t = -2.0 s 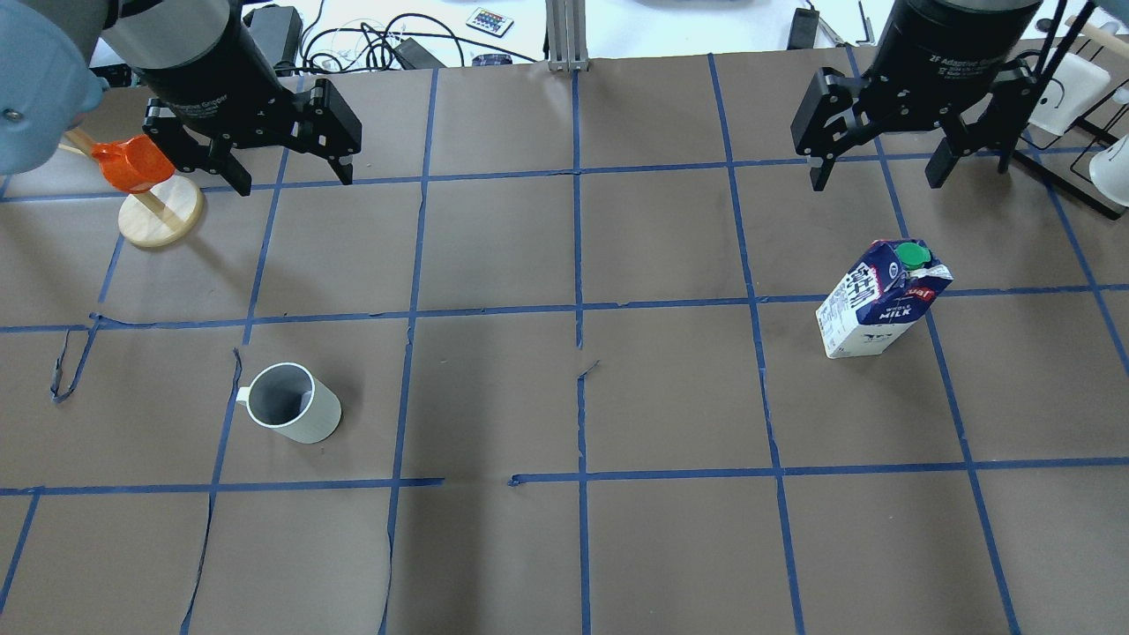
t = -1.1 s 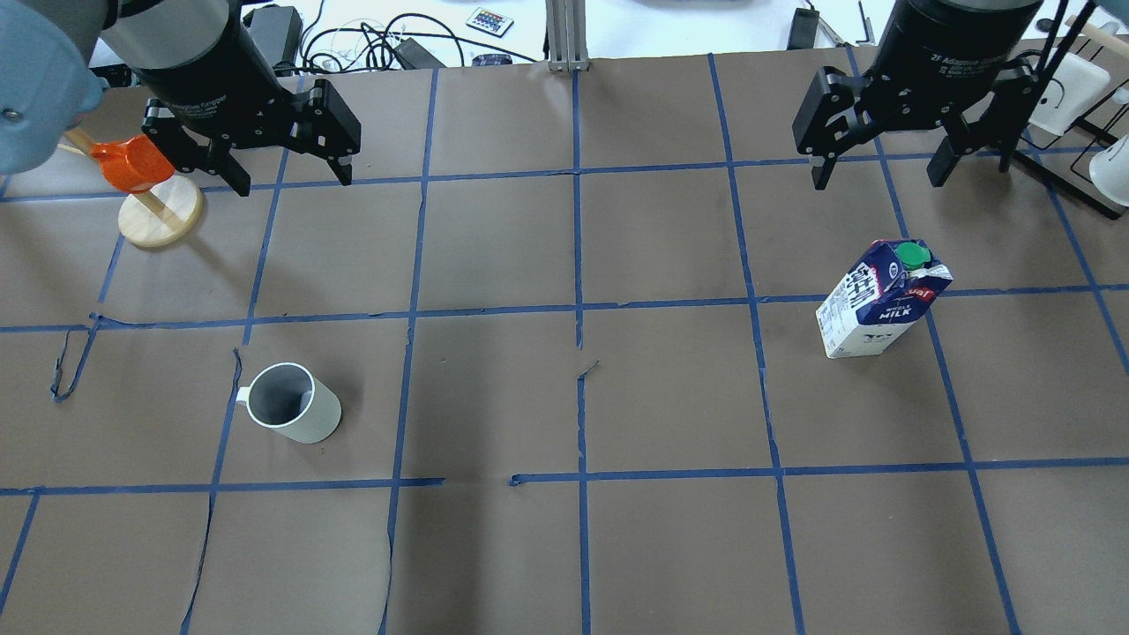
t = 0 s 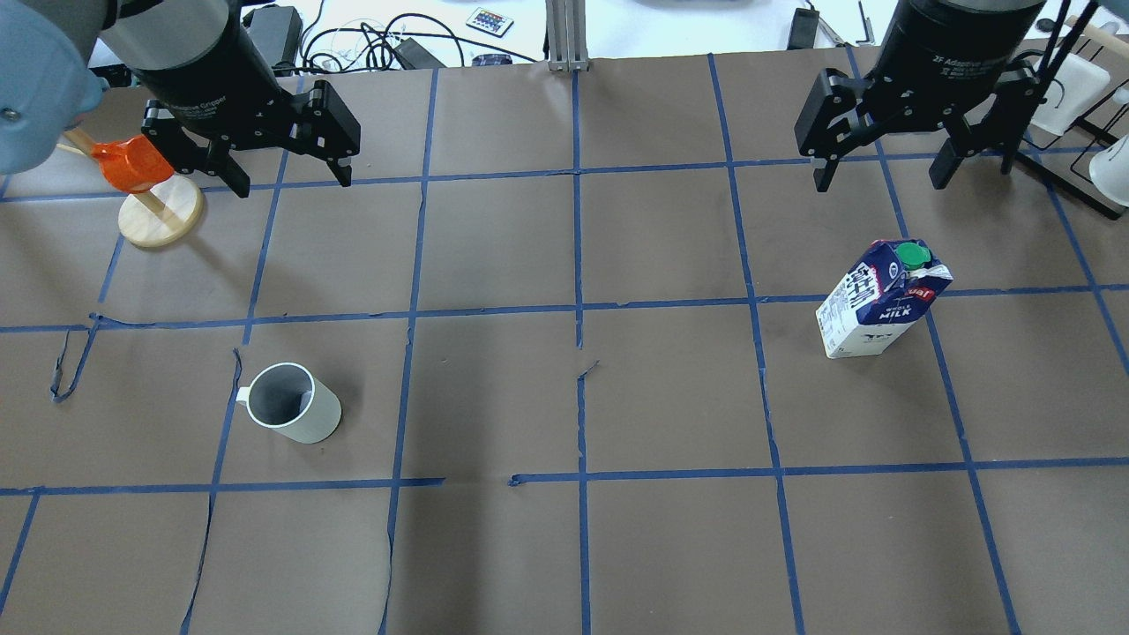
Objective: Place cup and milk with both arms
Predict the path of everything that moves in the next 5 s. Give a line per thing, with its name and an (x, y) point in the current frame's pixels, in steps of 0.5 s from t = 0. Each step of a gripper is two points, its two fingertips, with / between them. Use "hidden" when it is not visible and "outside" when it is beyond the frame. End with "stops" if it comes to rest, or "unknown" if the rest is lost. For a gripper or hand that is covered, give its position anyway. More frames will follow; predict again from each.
white mug: (293, 402) (293, 402) (293, 402) (293, 402) (293, 402) (292, 403) (299, 391) (345, 343) (454, 322) (559, 366) (583, 382)
robot's left gripper: (252, 191)/(345, 179) (246, 201)/(340, 191) (248, 229)/(341, 219) (265, 315)/(344, 312) (275, 378)/(343, 382) (293, 396)/(330, 398) (313, 390)/(317, 390) (371, 321)/(375, 321) (514, 292)/(517, 291) (602, 349)/(605, 347) (609, 364)/(619, 359)
robot's right gripper: (825, 184)/(931, 182) (826, 185)/(933, 183) (831, 181)/(938, 179) (877, 180)/(980, 171) (903, 211)/(992, 205) (880, 235)/(961, 230) (870, 248)/(947, 244) (866, 259)/(942, 255) (869, 271)/(935, 268) (883, 277)/(917, 276) (887, 257)/(915, 258)

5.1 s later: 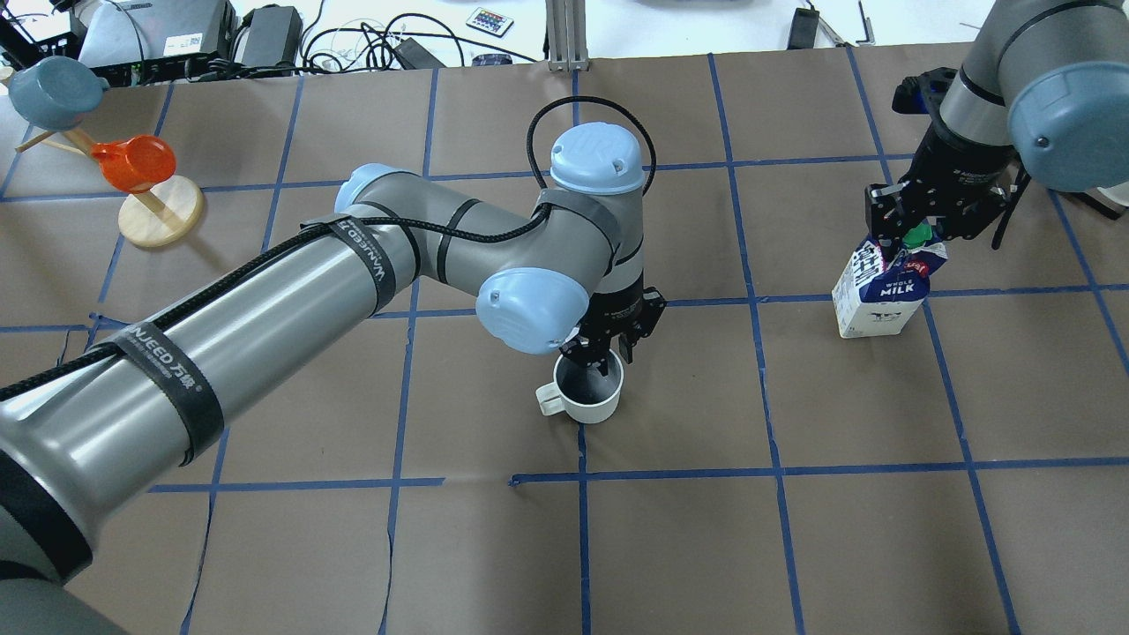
blue and white milk carton with green cap: (886, 282) (822, 292) (747, 307) (703, 321) (672, 333) (654, 341) stops
robot's left gripper: (601, 365)/(628, 351) (561, 303)/(626, 275) (436, 226)/(517, 215) (319, 245)/(409, 241) (292, 239)/(381, 236) (271, 195)/(361, 194) stops
robot's right gripper: (879, 257)/(907, 258) (812, 266)/(840, 267) (742, 279)/(770, 280) (689, 300)/(716, 300) (655, 314)/(683, 315) (644, 324)/(671, 325) (637, 321)/(680, 324) (634, 265)/(713, 271) (681, 221)/(767, 220) (780, 222)/(875, 218) (804, 231)/(901, 227)

